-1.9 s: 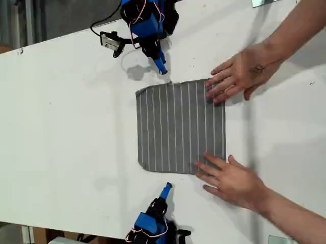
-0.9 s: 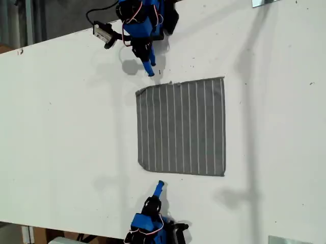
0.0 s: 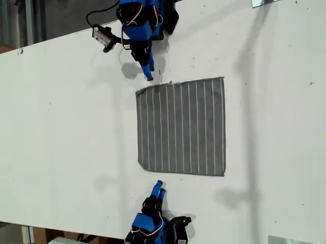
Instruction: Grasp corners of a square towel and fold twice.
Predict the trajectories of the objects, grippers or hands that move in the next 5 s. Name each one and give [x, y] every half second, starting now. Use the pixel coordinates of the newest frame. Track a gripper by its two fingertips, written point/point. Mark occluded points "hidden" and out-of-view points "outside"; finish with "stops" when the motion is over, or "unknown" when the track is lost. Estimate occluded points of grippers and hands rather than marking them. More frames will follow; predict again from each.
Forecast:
left gripper: [150, 80]/[152, 70] [176, 84]/[174, 74] [201, 88]/[196, 79] [225, 93]/[217, 83] [224, 93]/[220, 88] [224, 93]/[220, 89] [224, 93]/[220, 89] [224, 93]/[220, 89] [224, 93]/[220, 89] [224, 93]/[220, 90] [217, 94]/[215, 91]
right gripper: [160, 181]/[164, 190] [159, 182]/[162, 189] [158, 182]/[161, 189] [157, 183]/[161, 189] [161, 183]/[165, 188] [181, 180]/[182, 186] [210, 176]/[208, 181] [222, 168]/[217, 176] [228, 162]/[223, 171] [228, 161]/[224, 166] [220, 165]/[217, 167]

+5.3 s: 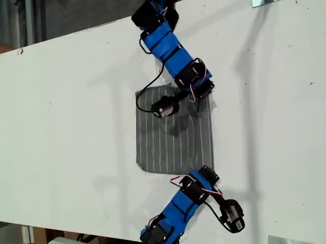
gray striped towel: [175, 129] [165, 129] [156, 129] [153, 129] [150, 130] [152, 129] [152, 128] [152, 129] [152, 129] [151, 124] [144, 100]
left gripper: [210, 95]/[207, 92] [187, 95]/[185, 92] [165, 95]/[164, 92] [149, 99]/[148, 95] [143, 102]/[142, 97] [152, 101]/[152, 96] [157, 98]/[156, 93] [156, 101]/[152, 86] [156, 103]/[148, 81] [156, 97]/[150, 78] [149, 71]/[149, 66]
right gripper: [211, 169]/[209, 171] [187, 170]/[186, 173] [164, 171]/[164, 175] [147, 168]/[148, 171] [138, 167]/[138, 170] [148, 173]/[148, 176] [156, 173]/[155, 177] [152, 171]/[152, 179] [149, 170]/[148, 180] stops

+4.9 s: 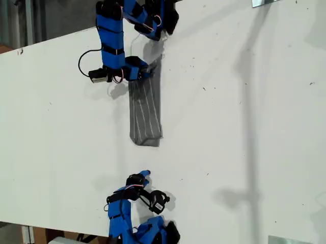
gray striped towel: [145, 103] [140, 96] [139, 105] [139, 115] [139, 117] [144, 118] [151, 119] stops
left gripper: [150, 75]/[149, 70] [141, 70]/[141, 65] [138, 91]/[137, 87] [140, 117]/[139, 113] [124, 123]/[119, 112] [130, 105]/[127, 93] [145, 79]/[147, 70] [149, 75]/[153, 65] [151, 75]/[156, 65] stops
right gripper: [149, 172]/[148, 181] [149, 172]/[148, 181] [150, 172]/[148, 182] [149, 173]/[148, 183] [149, 173]/[148, 183] [148, 173]/[148, 185] [146, 173]/[148, 186] [148, 178]/[152, 189] [152, 180]/[155, 189] [157, 180]/[158, 189] [158, 180]/[158, 189]

